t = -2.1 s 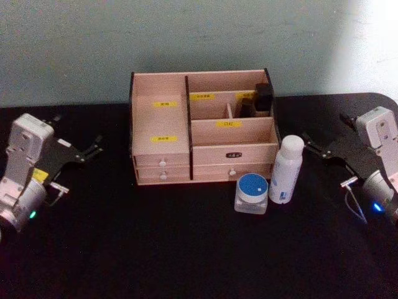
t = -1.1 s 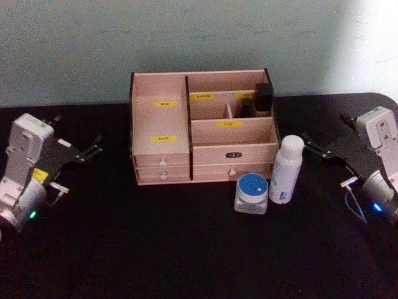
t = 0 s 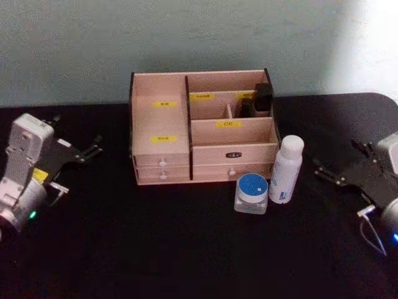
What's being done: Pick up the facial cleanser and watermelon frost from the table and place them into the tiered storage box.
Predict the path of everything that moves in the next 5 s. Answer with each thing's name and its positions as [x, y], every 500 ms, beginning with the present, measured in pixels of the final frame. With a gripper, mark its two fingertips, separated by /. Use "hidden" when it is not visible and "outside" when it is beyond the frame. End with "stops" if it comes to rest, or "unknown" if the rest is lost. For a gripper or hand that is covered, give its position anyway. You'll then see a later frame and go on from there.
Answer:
white bottle: [286, 170] [286, 170] [286, 170] [286, 170] [287, 170] [287, 169] [288, 167] [290, 157] [285, 140] [268, 112] [248, 88]
robot's right gripper: [317, 160]/[354, 140] [302, 192]/[336, 171] [283, 189]/[316, 172] [275, 174]/[307, 156] [272, 167]/[304, 150] [272, 167]/[303, 150] [278, 163]/[297, 153] [279, 160]/[298, 149] [283, 129]/[303, 118] [263, 105]/[283, 93] [236, 82]/[255, 70]

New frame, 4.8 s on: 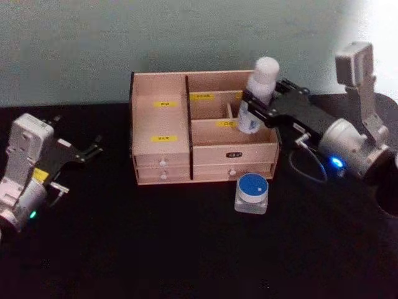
white bottle: [258, 95] [236, 80] [226, 81] [219, 86] [217, 98] [216, 102] [212, 102] stops
robot's right gripper: [246, 90]/[265, 78] [224, 72]/[243, 60] [213, 74]/[231, 62] [209, 81]/[226, 70] [207, 93]/[224, 82] [207, 97]/[224, 86] [205, 98]/[227, 83] [202, 101]/[231, 82] [214, 106]/[242, 86] [230, 152]/[257, 129] [245, 191]/[271, 166]

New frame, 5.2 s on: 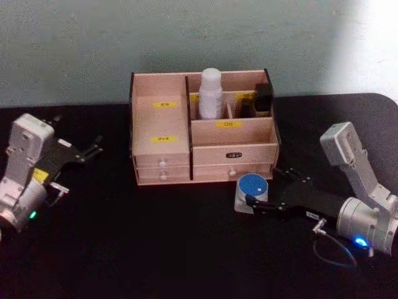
clear jar with blue lid: [251, 194] [251, 194] [251, 194] [251, 194] [251, 194] [252, 194] [252, 192] [233, 163] [213, 134] [191, 117] [170, 109]
robot's right gripper: [248, 197]/[275, 171] [250, 204]/[276, 178] [245, 200]/[271, 175] [240, 195]/[266, 171] [240, 194]/[265, 171] [243, 191]/[261, 174] [243, 189]/[261, 172] [235, 166]/[253, 146] [209, 133]/[227, 112] [176, 110]/[193, 89] [158, 106]/[175, 87]

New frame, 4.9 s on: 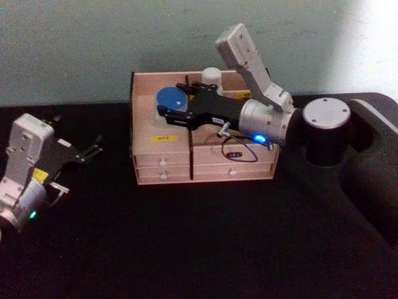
clear jar with blue lid: [171, 108] [166, 114] [162, 118] [161, 120] stops
robot's right gripper: [161, 106]/[178, 87] [152, 109]/[169, 90] [152, 117]/[168, 98] [151, 118]/[169, 97] [149, 121]/[172, 94] [147, 98]/[172, 70] [192, 55]/[225, 32] [269, 67]/[307, 53] [298, 103]/[337, 95] [296, 118]/[334, 110] [296, 117]/[333, 108]

